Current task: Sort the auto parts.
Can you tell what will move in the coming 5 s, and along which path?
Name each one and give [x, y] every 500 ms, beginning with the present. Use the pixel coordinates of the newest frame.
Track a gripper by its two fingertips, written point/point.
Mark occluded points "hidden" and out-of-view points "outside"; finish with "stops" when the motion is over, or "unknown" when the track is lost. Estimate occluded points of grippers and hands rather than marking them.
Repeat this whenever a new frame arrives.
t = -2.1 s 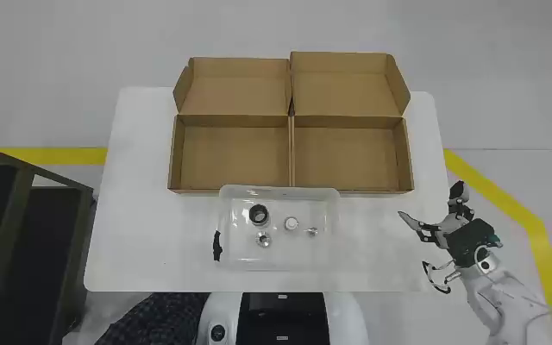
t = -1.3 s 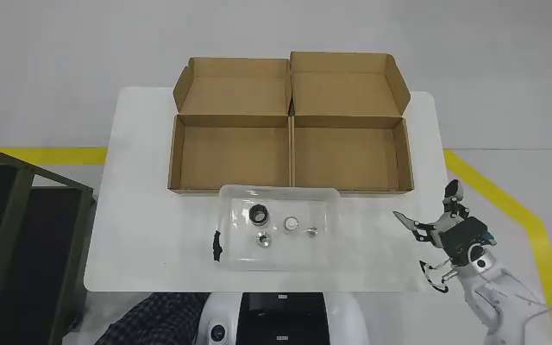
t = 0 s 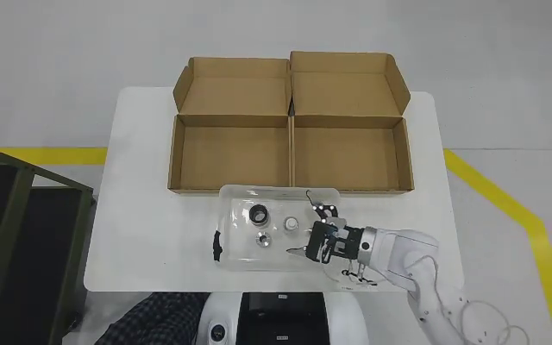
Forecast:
white plastic bottle: [292, 224] [292, 224] [292, 224] [290, 224] [304, 211] [342, 180] [359, 164] [337, 163] [321, 160] [319, 155] [317, 149]
robot's right gripper: [287, 253]/[304, 194] [283, 250]/[298, 194] [284, 231]/[289, 211] [282, 233]/[285, 215] [289, 225]/[294, 203] [337, 189]/[348, 160] [360, 176]/[370, 147] [329, 175]/[339, 150] [306, 161]/[316, 144] [305, 154]/[314, 141] [309, 150]/[319, 138]

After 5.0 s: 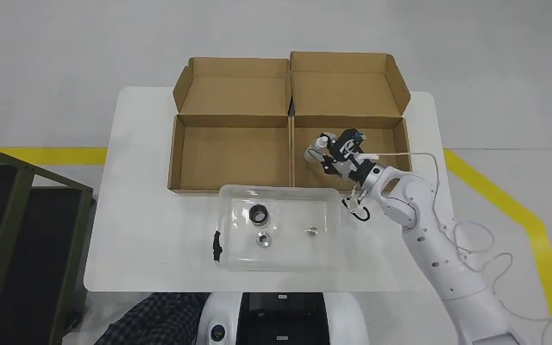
robot's right gripper: [309, 150]/[319, 138] [307, 151]/[319, 139] [302, 166]/[336, 127] [314, 191]/[344, 139] [312, 242]/[331, 184] [305, 261]/[315, 203] [305, 254]/[314, 205] [305, 245]/[310, 218] [304, 234]/[305, 226] [294, 236]/[295, 227] [283, 228]/[284, 218]

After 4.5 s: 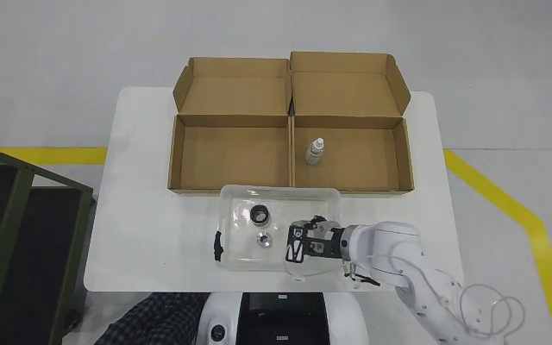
small metal part with yellowish end: hidden hidden [294, 205] [307, 194] [308, 187] [319, 177] [332, 164] [340, 158] [337, 160] stops
robot's right gripper: [294, 236]/[295, 227] [283, 228]/[284, 218] [288, 214]/[291, 203] [304, 196]/[308, 184] [305, 192]/[309, 180] [311, 170]/[315, 161] [329, 160]/[333, 152] [334, 158]/[338, 152] [328, 163]/[337, 151] [325, 169]/[346, 139] [318, 195]/[345, 145]

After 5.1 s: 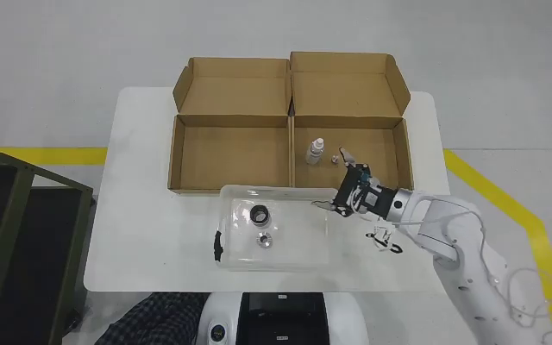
silver metal bushing: [265, 240] [265, 240] [265, 240] [265, 240] [265, 240] [265, 240] [264, 240] [264, 241] [275, 226] [285, 212] [301, 195]
robot's right gripper: [312, 206]/[337, 152] [289, 250]/[303, 189] [280, 263]/[286, 204] [276, 257]/[279, 214] [269, 258]/[270, 225] [262, 258]/[262, 228] [261, 250]/[261, 232] [261, 249]/[260, 231] [268, 246]/[268, 226] [278, 223]/[281, 201] [290, 207]/[296, 182]

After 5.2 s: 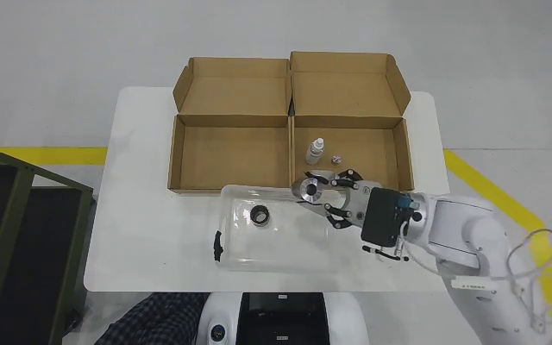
silver metal bushing: [308, 189] [315, 183] [306, 185] [279, 177] hidden hidden hidden hidden hidden [274, 170] [274, 170]
robot's right gripper: [297, 201]/[304, 175] [304, 195]/[312, 168] [296, 195]/[303, 170] [270, 188]/[277, 167] [265, 166]/[273, 149] [264, 167]/[271, 152] [266, 171]/[272, 156] [265, 175]/[273, 157] [259, 170]/[268, 148] [253, 216]/[258, 185] [255, 233]/[261, 198]

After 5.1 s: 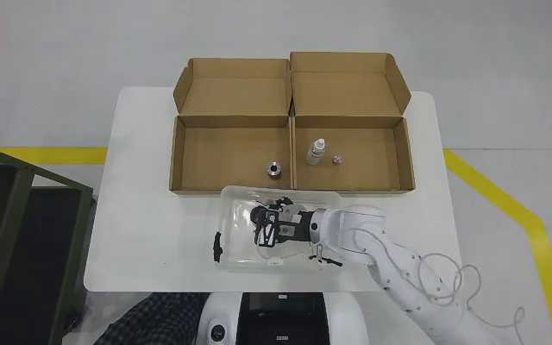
black cylindrical sleeve: [260, 216] [260, 216] [260, 216] [258, 218] [258, 218] [264, 210] [277, 201] [289, 192] [288, 190] [273, 190] [262, 172]
robot's right gripper: [255, 234]/[261, 198] [254, 236]/[259, 199] [252, 234]/[256, 202] [250, 231]/[252, 208] [252, 233]/[254, 207] [257, 225]/[260, 195] [269, 217]/[275, 184] [280, 208]/[288, 173] [282, 205]/[290, 171] [260, 207]/[265, 177] [254, 192]/[263, 165]

